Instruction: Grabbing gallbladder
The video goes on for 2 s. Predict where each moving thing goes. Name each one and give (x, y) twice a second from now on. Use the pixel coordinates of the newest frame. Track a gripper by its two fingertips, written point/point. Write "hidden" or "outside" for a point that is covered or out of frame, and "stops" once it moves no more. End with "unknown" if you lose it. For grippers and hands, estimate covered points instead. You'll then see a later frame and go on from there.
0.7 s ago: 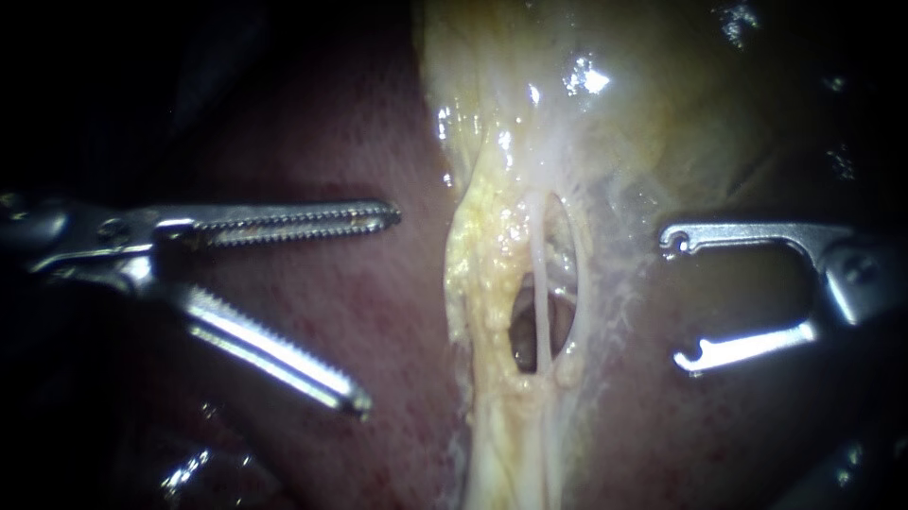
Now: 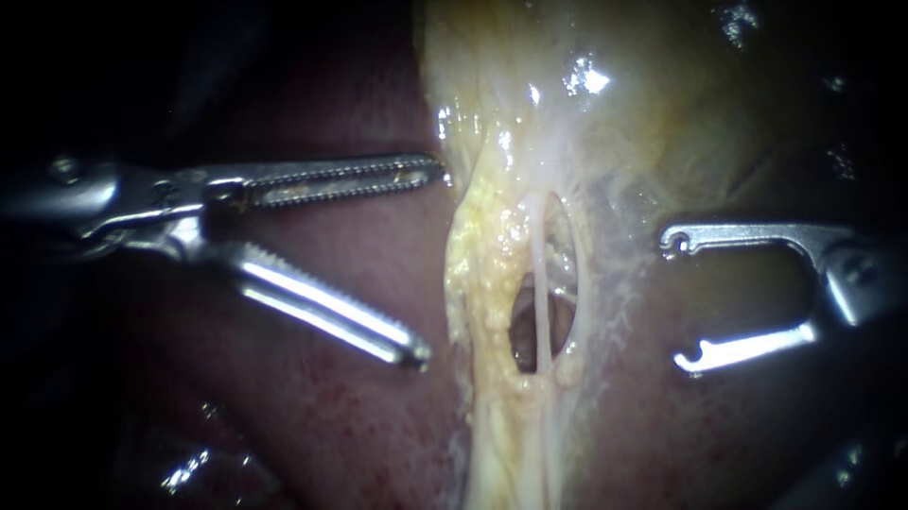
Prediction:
left gripper: (443, 170)/(427, 360) (481, 154)/(484, 319) (487, 150)/(495, 275) (521, 193)/(518, 211) (516, 194)/(514, 213)

